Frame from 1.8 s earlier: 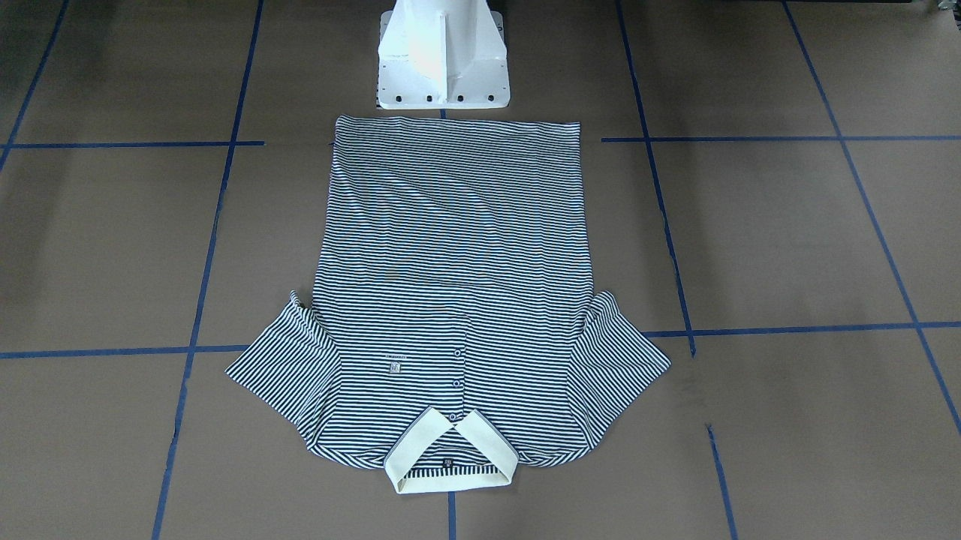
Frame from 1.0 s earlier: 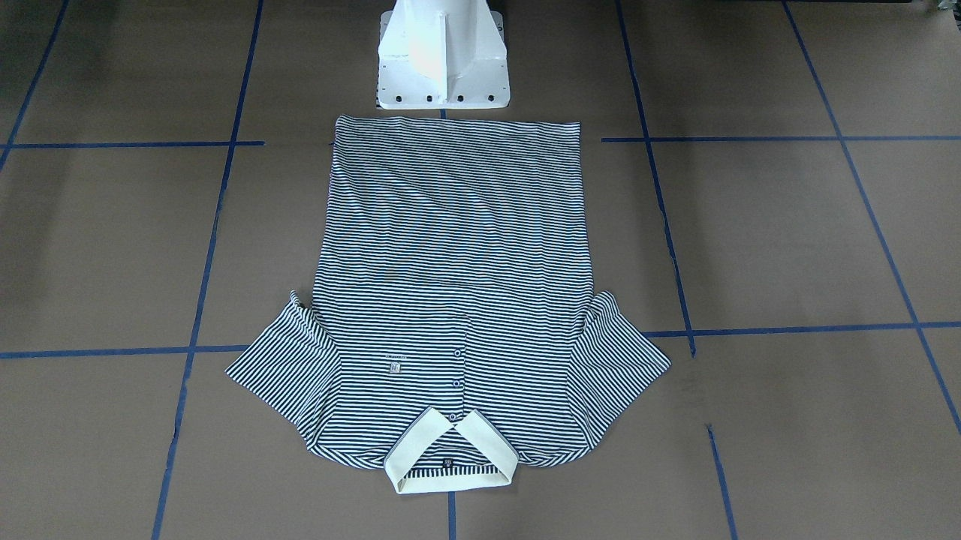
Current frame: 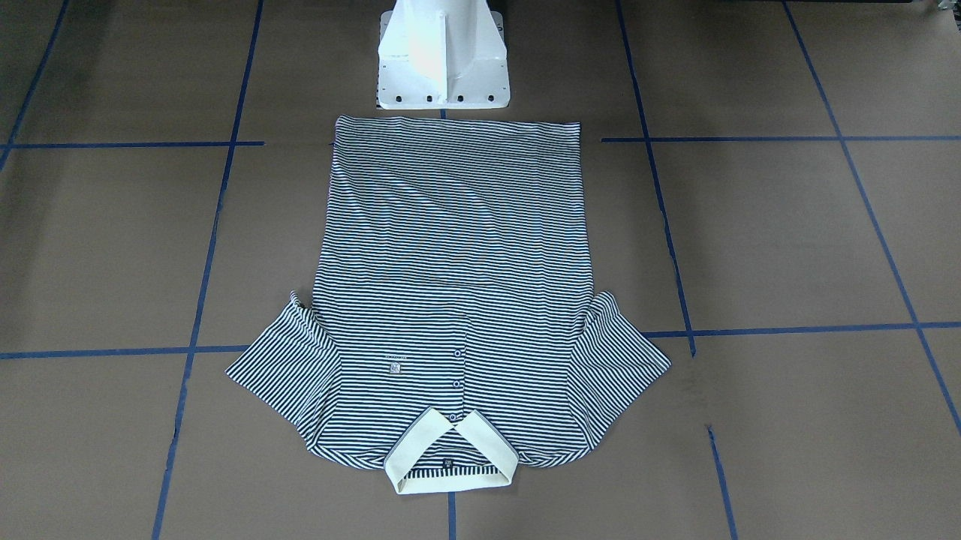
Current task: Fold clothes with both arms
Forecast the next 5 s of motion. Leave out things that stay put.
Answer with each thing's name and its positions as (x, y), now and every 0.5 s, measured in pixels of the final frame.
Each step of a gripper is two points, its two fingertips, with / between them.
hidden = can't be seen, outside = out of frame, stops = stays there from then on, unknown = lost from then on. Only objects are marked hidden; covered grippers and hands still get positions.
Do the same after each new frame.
robot's left gripper: outside (955, 328)/(885, 294) (860, 334)/(797, 298) (852, 339)/(790, 304) stops
robot's right gripper: outside outside (126, 363)/(67, 365) (227, 366)/(182, 365) (240, 374)/(205, 373) (248, 370)/(216, 369) (249, 369)/(220, 368) (248, 369)/(219, 368) (239, 371)/(234, 371) (258, 373)/(258, 373) (302, 362)/(301, 362)

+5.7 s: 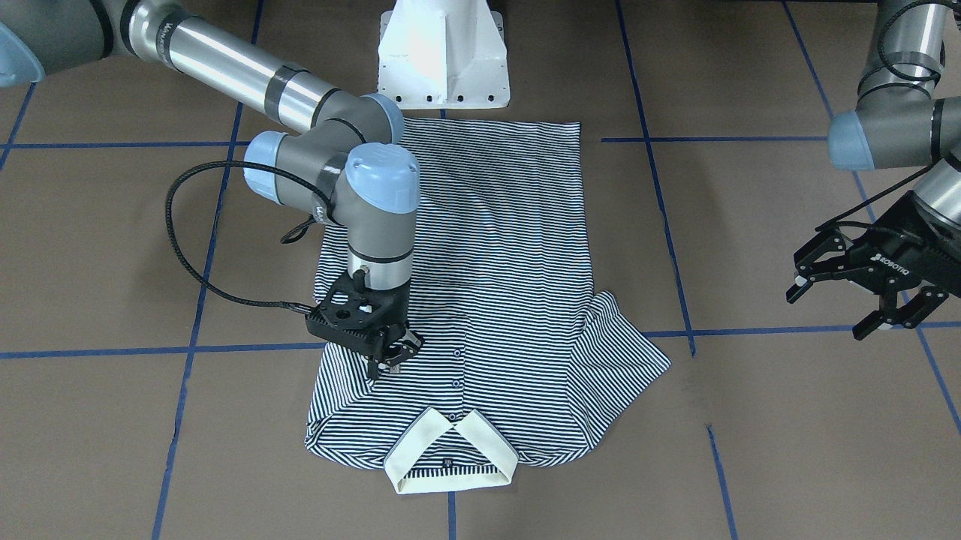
robot's left gripper: (852, 335)/(790, 301) (852, 335)/(789, 301) (825, 341)/(763, 308) (753, 338)/(698, 321) (684, 340)/(653, 338) (680, 358)/(649, 357) (678, 363)/(650, 363) (676, 364)/(651, 363) (661, 364)/(661, 364) (634, 366)/(633, 366) (569, 362)/(569, 362)
robot's right gripper: (384, 378)/(384, 378) (388, 378)/(386, 377) (399, 387)/(353, 376) (308, 386)/(240, 387) (236, 380)/(167, 392) stops

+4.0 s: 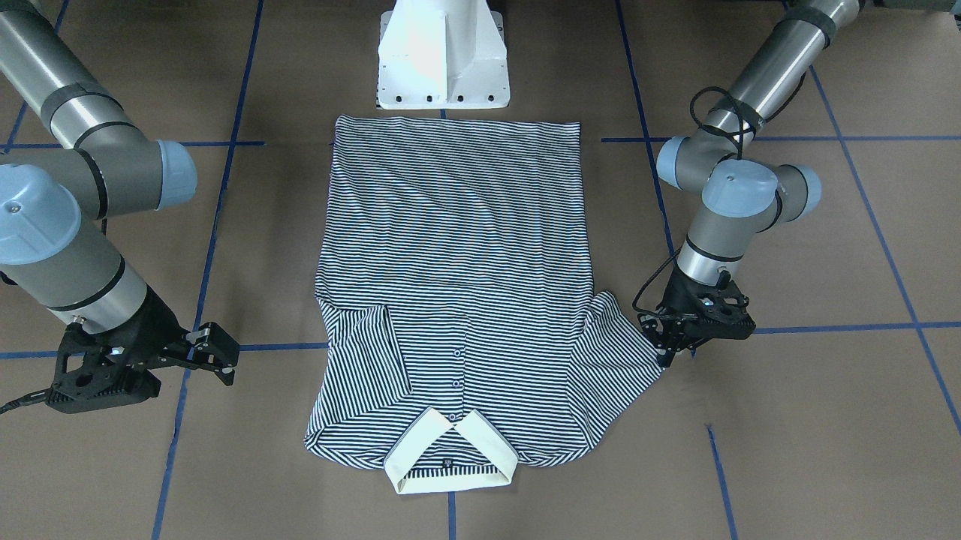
robot's left gripper: (662, 364)/(661, 364) (638, 366)/(637, 366) (578, 363)/(577, 363) (509, 364)/(508, 364) (511, 348)/(480, 348) (551, 279)/(494, 269) (557, 216)/(505, 201) (589, 168)/(543, 160) (593, 149)/(558, 147) (591, 140)/(560, 138) (584, 134)/(559, 133)
robot's right gripper: (229, 381)/(162, 392) (230, 380)/(162, 391) (231, 381)/(163, 391) (231, 381)/(163, 392) (236, 376)/(169, 385) (290, 285)/(234, 286) (339, 170)/(297, 162) (364, 131)/(327, 123) stops

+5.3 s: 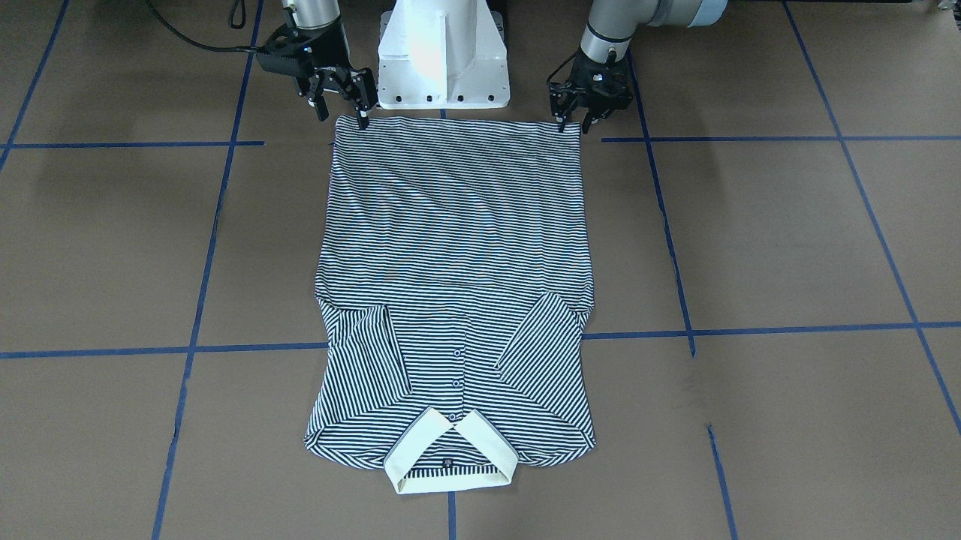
striped polo shirt: (453, 300) (453, 300) (453, 300) (453, 300) (453, 300) (453, 300) (453, 300) (453, 300) (451, 277) (449, 252) (448, 243)
robot's left gripper: (582, 133)/(559, 132) (570, 132)/(569, 132) (566, 130)/(565, 130) (564, 128)/(564, 128) (565, 129)/(564, 129) (565, 129)/(565, 129) (565, 129)/(564, 129) (563, 127)/(563, 127) (557, 88)/(557, 88) (561, 20)/(560, 20) (581, 85)/(580, 85)
robot's right gripper: (365, 129)/(327, 121) (364, 128)/(327, 120) (365, 128)/(332, 121) (361, 127)/(333, 120) (356, 124)/(331, 118) (353, 124)/(332, 119) (351, 124)/(335, 120) (346, 122)/(345, 122) (338, 101)/(338, 101) (299, 30)/(298, 30) (297, 72)/(295, 72)

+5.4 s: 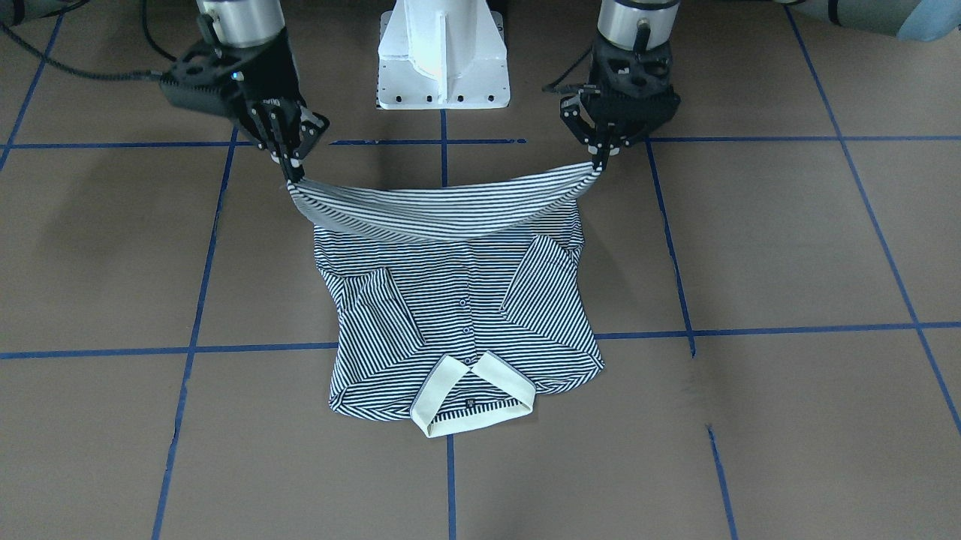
striped polo shirt: (453, 297) (457, 307) (460, 317) (461, 321) (461, 321) (461, 321) (461, 321) (461, 321) (462, 322) (464, 324) (495, 347)
robot's left gripper: (599, 169)/(598, 169) (610, 269)/(609, 269) (620, 342)/(619, 342) (622, 360)/(621, 360) (627, 357)/(610, 356) (646, 305)/(591, 296) (611, 248)/(570, 242) (578, 232)/(558, 230) (568, 230)/(568, 230) (592, 250)/(591, 250) (660, 329)/(659, 329)
robot's right gripper: (297, 181)/(296, 180) (313, 283)/(312, 282) (324, 358)/(323, 358) (320, 383)/(319, 383) (317, 392)/(306, 389) (310, 395)/(255, 388) (304, 390)/(242, 385) (301, 390)/(240, 385) stops

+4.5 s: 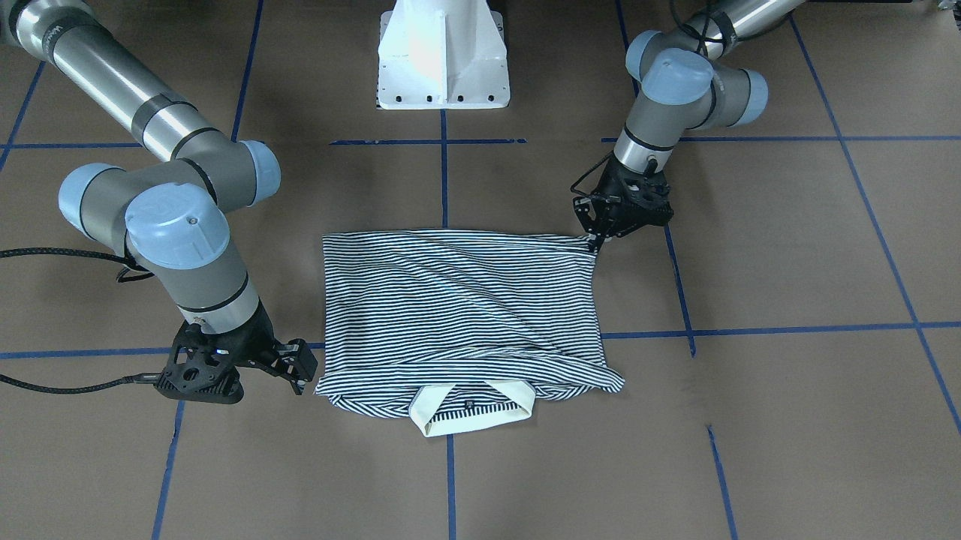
striped polo shirt: (464, 324) (495, 347) (526, 370) (557, 393) (557, 393) (557, 393) (557, 393) (556, 393) (537, 389) (485, 378) (458, 369)
robot's left gripper: (591, 250)/(591, 250) (660, 328)/(659, 328) (698, 442)/(697, 442) (746, 465)/(728, 464) (776, 464)/(715, 452) (780, 463)/(713, 449) (780, 463)/(713, 450) (780, 459)/(714, 446) (778, 456)/(711, 443) (773, 455)/(706, 441) (768, 455)/(701, 440)
robot's right gripper: (300, 390)/(239, 384) (295, 389)/(235, 383) (291, 389)/(231, 383) (298, 389)/(240, 380) (364, 395)/(325, 379) (426, 403)/(394, 388) (447, 404)/(420, 391) (442, 406)/(423, 396) (426, 400)/(423, 398) (374, 353)/(371, 352) (334, 324)/(330, 322)

